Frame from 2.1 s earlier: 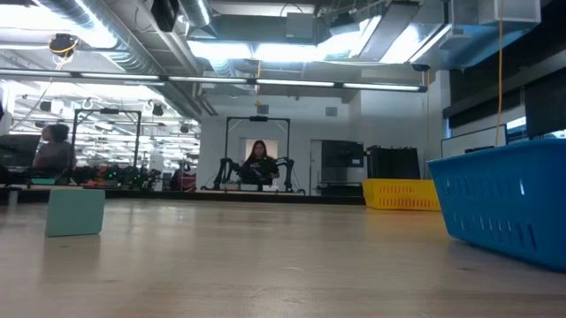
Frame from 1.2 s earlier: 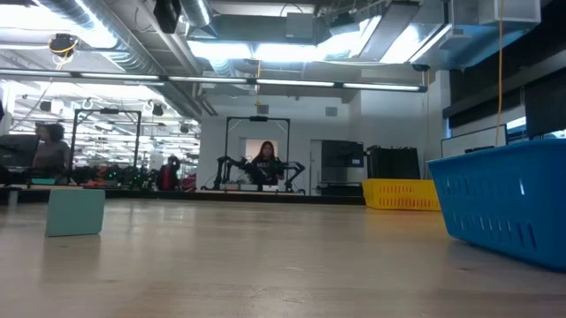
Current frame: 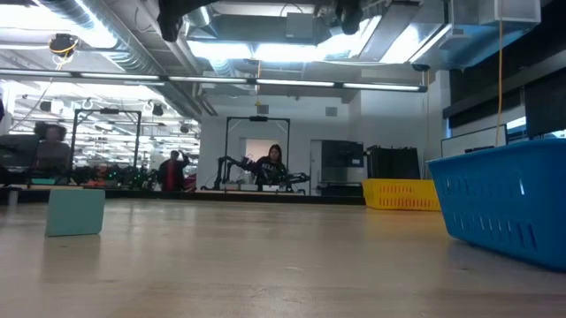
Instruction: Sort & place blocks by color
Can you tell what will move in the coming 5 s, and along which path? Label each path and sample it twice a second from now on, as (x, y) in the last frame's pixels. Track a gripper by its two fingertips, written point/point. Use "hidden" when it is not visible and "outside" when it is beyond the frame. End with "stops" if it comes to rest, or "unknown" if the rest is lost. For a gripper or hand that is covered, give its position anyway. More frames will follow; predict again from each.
robot's right gripper: outside outside outside outside outside outside/(328, 25) outside/(325, 18) outside/(325, 19) outside/(325, 19) outside/(327, 23) outside/(327, 26)

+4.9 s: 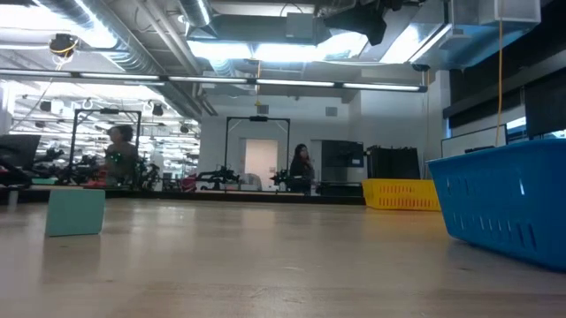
robot's left gripper: outside outside outside outside outside outside (155, 21)/outside outside (227, 7)/outside (226, 6)/outside (181, 51)/(148, 22)

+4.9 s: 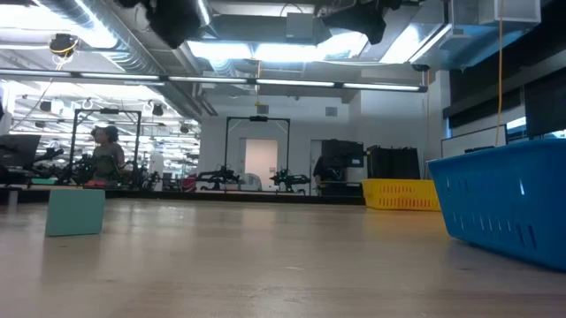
green block: (75, 212) (75, 212) (75, 212) (75, 212) (79, 211) (115, 170) (180, 88) hidden hidden (88, 2) hidden
robot's left gripper: (203, 30)/outside (134, 124)/(65, 111) (116, 194)/(38, 193) (112, 206)/(33, 207) (110, 205)/(45, 206) (103, 202)/(65, 199) (197, 60)/(186, 49) outside outside outside outside

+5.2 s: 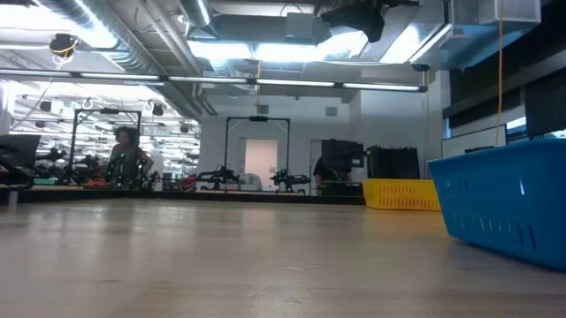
robot's left gripper: outside outside outside outside outside outside outside outside (163, 28)/(163, 28) (148, 61)/(148, 61) (138, 76)/(138, 75)
robot's right gripper: outside/(325, 21) outside/(325, 23) outside/(325, 23) outside/(325, 23) outside/(325, 23) outside/(322, 15) outside outside outside outside outside

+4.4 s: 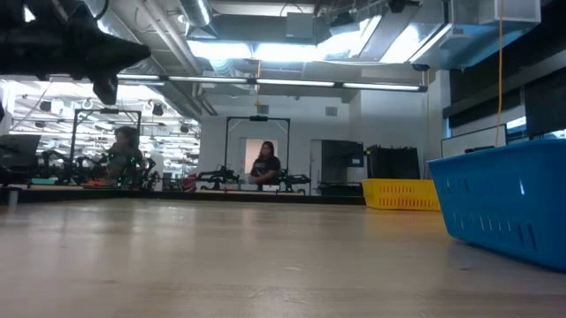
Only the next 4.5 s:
robot's left gripper: (151, 53)/(151, 53) (138, 75)/(138, 75) stops
robot's right gripper: outside outside outside outside (485, 2)/(485, 2) (478, 40)/(478, 40) (473, 62)/(470, 64) stops

